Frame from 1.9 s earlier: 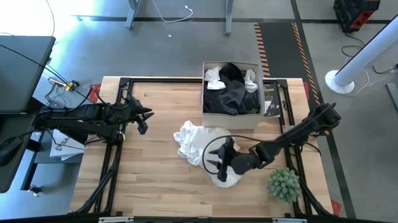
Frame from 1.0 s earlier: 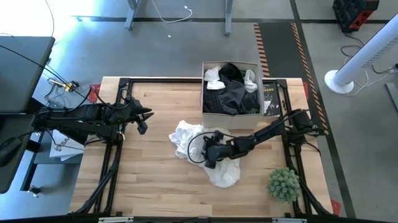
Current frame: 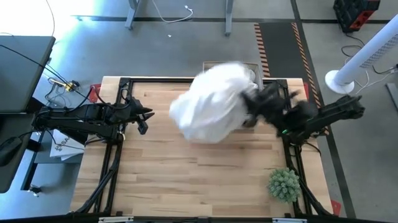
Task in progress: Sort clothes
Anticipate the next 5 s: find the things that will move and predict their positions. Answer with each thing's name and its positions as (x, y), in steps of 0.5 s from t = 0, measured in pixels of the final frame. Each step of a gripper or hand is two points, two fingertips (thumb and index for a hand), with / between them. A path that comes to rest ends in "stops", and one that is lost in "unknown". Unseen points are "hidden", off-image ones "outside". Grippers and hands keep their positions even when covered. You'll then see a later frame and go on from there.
white garment: (213, 103) (225, 93) (229, 91) stops
robot's left gripper: (152, 110)/(154, 113) (152, 109)/(154, 113) (152, 109)/(154, 113) (152, 110)/(154, 113) (152, 110)/(154, 113) (152, 110)/(154, 113) (152, 110)/(154, 113) (152, 110)/(154, 113) (150, 106)/(152, 109) (145, 109)/(146, 113) (144, 107)/(144, 110)
robot's right gripper: (241, 89)/(243, 87) (241, 65)/(243, 64) (220, 101)/(222, 99) (217, 92)/(221, 89) (219, 75)/(225, 70) (217, 96)/(222, 93) (222, 84)/(227, 81) (212, 92)/(217, 89) (217, 80)/(222, 76) (244, 142)/(241, 132) (245, 134)/(244, 129)

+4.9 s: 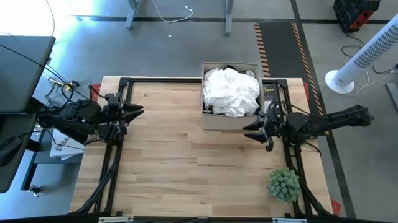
robot's left gripper: (144, 107)/(144, 110) (145, 107)/(146, 110) (151, 118)/(151, 121) (157, 123)/(157, 123) (157, 121)/(157, 121) (157, 121)/(157, 121) (157, 121)/(157, 121) (157, 123)/(157, 124) (157, 123)/(157, 123) (157, 122)/(157, 122) (156, 118)/(156, 118)
robot's right gripper: (244, 135)/(243, 129) (246, 134)/(245, 130) (246, 133)/(244, 129) (246, 134)/(244, 130) (253, 139)/(250, 134) stops

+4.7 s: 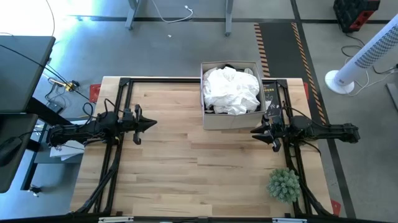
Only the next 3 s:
human hand: outside outside outside (3, 167)/(4, 147) (4, 163)/(11, 142) (6, 159)/(13, 141) (6, 159)/(13, 141)

